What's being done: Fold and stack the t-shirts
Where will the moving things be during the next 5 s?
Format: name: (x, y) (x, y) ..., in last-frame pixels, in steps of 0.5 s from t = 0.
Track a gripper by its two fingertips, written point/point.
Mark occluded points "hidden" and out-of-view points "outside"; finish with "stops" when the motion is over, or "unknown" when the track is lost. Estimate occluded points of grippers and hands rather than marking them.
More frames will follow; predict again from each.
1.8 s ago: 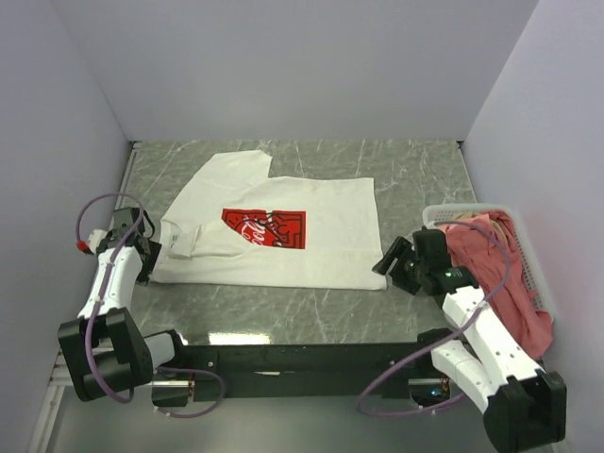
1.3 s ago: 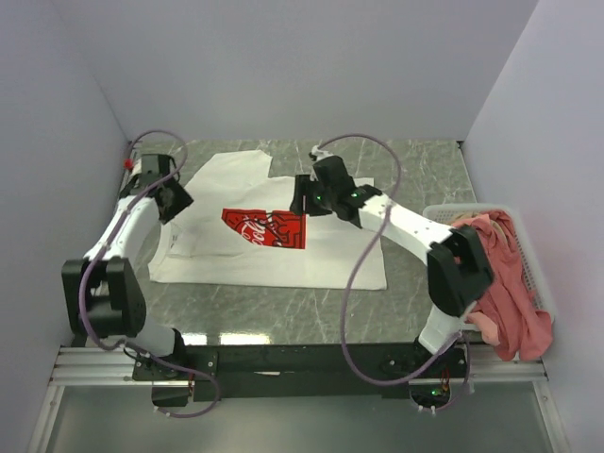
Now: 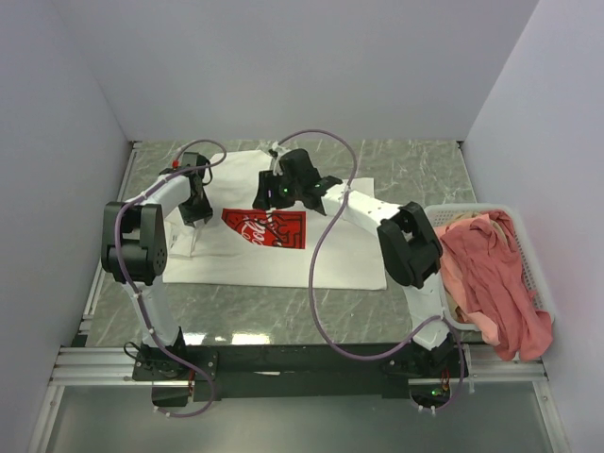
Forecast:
robot's left gripper: (195, 226)/(205, 222) (202, 225)/(202, 225) (204, 216)/(204, 216) (206, 216)/(206, 216) (206, 214)/(206, 214) (205, 212)/(205, 212) (195, 224)/(205, 219) (200, 223)/(205, 221) (203, 221)/(203, 221) (211, 201)/(211, 201) (222, 200)/(222, 200)
robot's right gripper: (253, 207)/(266, 205) (237, 215)/(249, 213) (222, 215)/(233, 213) (217, 212)/(227, 211) (218, 216)/(227, 215) (219, 221)/(227, 221) (239, 226)/(247, 226) (244, 221)/(252, 221) stops

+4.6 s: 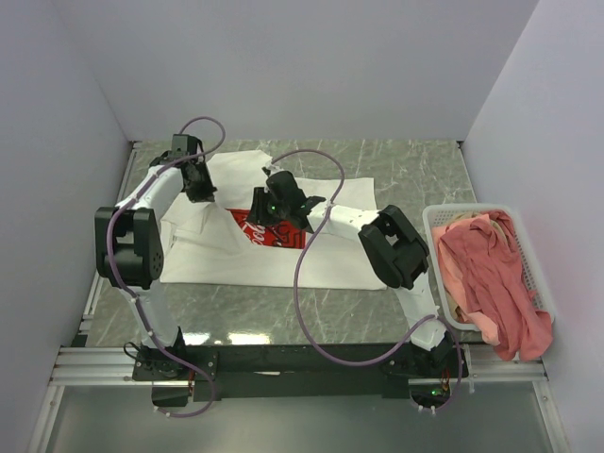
robot's left gripper: (214, 199)/(214, 199) (222, 201)/(222, 201) (219, 205)/(219, 205) (218, 209)/(218, 209) (217, 210)/(217, 210) (217, 210)/(217, 210) (217, 208)/(217, 208) (213, 204)/(214, 203) (203, 220)/(216, 214) (212, 218)/(218, 216) (209, 215)/(217, 211)
robot's right gripper: (247, 220)/(255, 219) (244, 216)/(252, 215) (238, 216)/(246, 215) (225, 215)/(234, 214) (228, 216)/(236, 218) (225, 218)/(230, 220) (234, 223)/(234, 223) (246, 211)/(246, 211) (249, 216)/(249, 216) stops

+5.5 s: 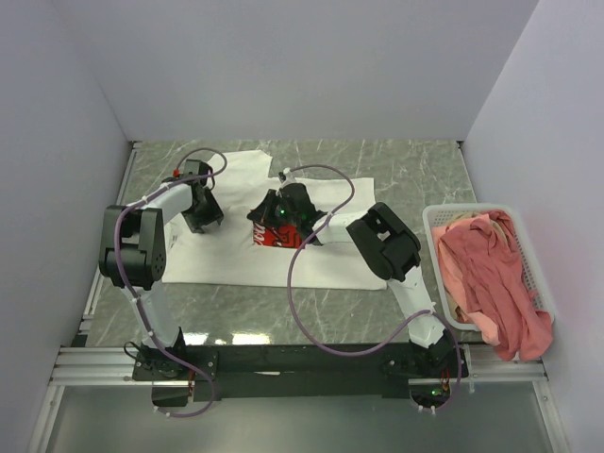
robot's left gripper: (204, 231)/(218, 223) (211, 224)/(214, 223) (212, 218)/(212, 218) (211, 194)/(211, 194) (214, 196)/(214, 196) (199, 198)/(210, 191) (195, 209)/(205, 199) (193, 237)/(205, 220) (190, 261)/(201, 242) (178, 271)/(186, 249) (164, 238)/(174, 219)
robot's right gripper: (249, 216)/(249, 216) (249, 216)/(249, 216) (249, 216)/(249, 216) (254, 215)/(254, 215) (260, 211)/(260, 211) (266, 212)/(280, 216) (308, 248)/(325, 254) (334, 264)/(352, 272) (342, 267)/(360, 276) (346, 275)/(362, 286) (354, 273)/(373, 284)

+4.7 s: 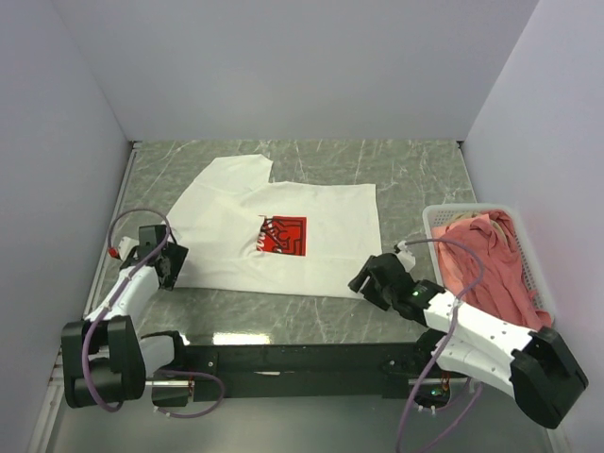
robot's left gripper: (174, 278)/(183, 256) (159, 161)/(173, 146) (198, 158)/(215, 152) (211, 160)/(229, 157) (212, 160)/(227, 159) (227, 159)/(231, 159) (221, 149)/(221, 149) (220, 144)/(220, 144) stops
robot's right gripper: (351, 284)/(368, 295) (356, 214)/(373, 224) (334, 197)/(349, 203) (329, 194)/(344, 199) (327, 194)/(341, 198) (327, 194)/(341, 199) (337, 194)/(352, 201) (365, 193)/(379, 202) (371, 190)/(383, 197) (371, 187)/(382, 194) (375, 190)/(375, 190)

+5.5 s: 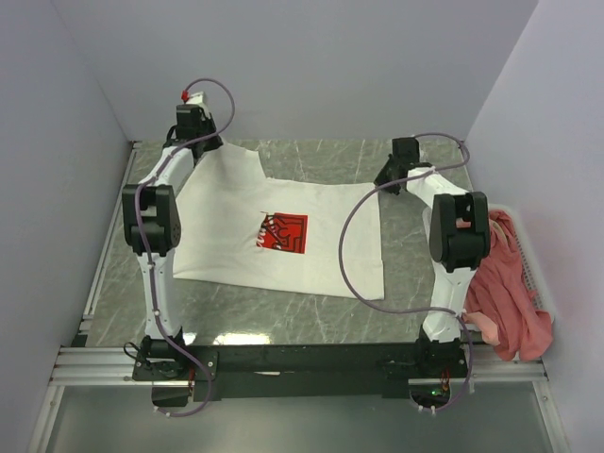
white t-shirt with red logo: (267, 228) (267, 229) (266, 232) (266, 238) (267, 242) (267, 247) stops
robot's left gripper: (220, 140)/(220, 140) (210, 141)/(210, 141) (198, 146)/(198, 146) (185, 161)/(185, 161) (179, 179)/(179, 179) (178, 196)/(178, 196) (178, 206)/(178, 206) (178, 220)/(178, 220) (177, 228)/(177, 228) (175, 232)/(175, 232) (173, 236)/(173, 236)
robot's right gripper: (377, 187)/(377, 187) (379, 192)/(379, 192) (382, 200)/(382, 200) (382, 212)/(382, 212) (385, 218)/(385, 218) (386, 234)/(386, 234) (386, 238)/(386, 238) (384, 248)/(384, 248) (383, 253)/(383, 253) (382, 251)/(385, 254) (370, 243)/(378, 248)

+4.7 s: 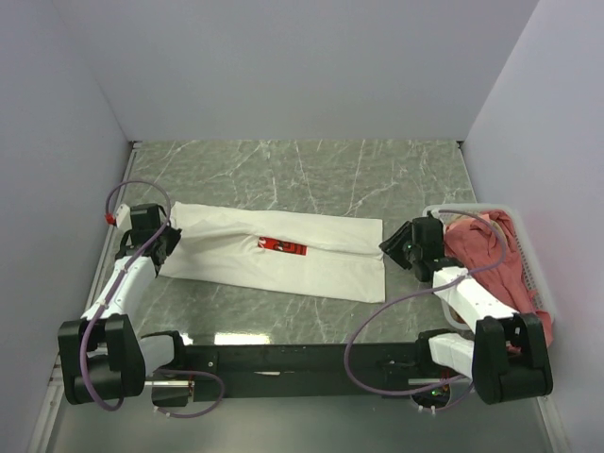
robot's left gripper: (175, 235)/(175, 235) (172, 238)/(172, 238) (174, 243)/(174, 242) (170, 231)/(177, 220) (241, 202)/(244, 200) (262, 224)/(263, 224) (262, 223)/(264, 222) (260, 231)/(260, 231) (259, 235)/(259, 235) (258, 245)/(258, 245) (259, 245)/(259, 245)
robot's right gripper: (381, 245)/(388, 251) (350, 235)/(359, 239) (336, 250)/(345, 252) (339, 253)/(349, 256) (344, 228)/(353, 231) (342, 233)/(350, 236) (340, 234)/(349, 237) (338, 230)/(346, 233) (338, 229)/(346, 232) (338, 229)/(346, 231) (349, 241)/(358, 244)

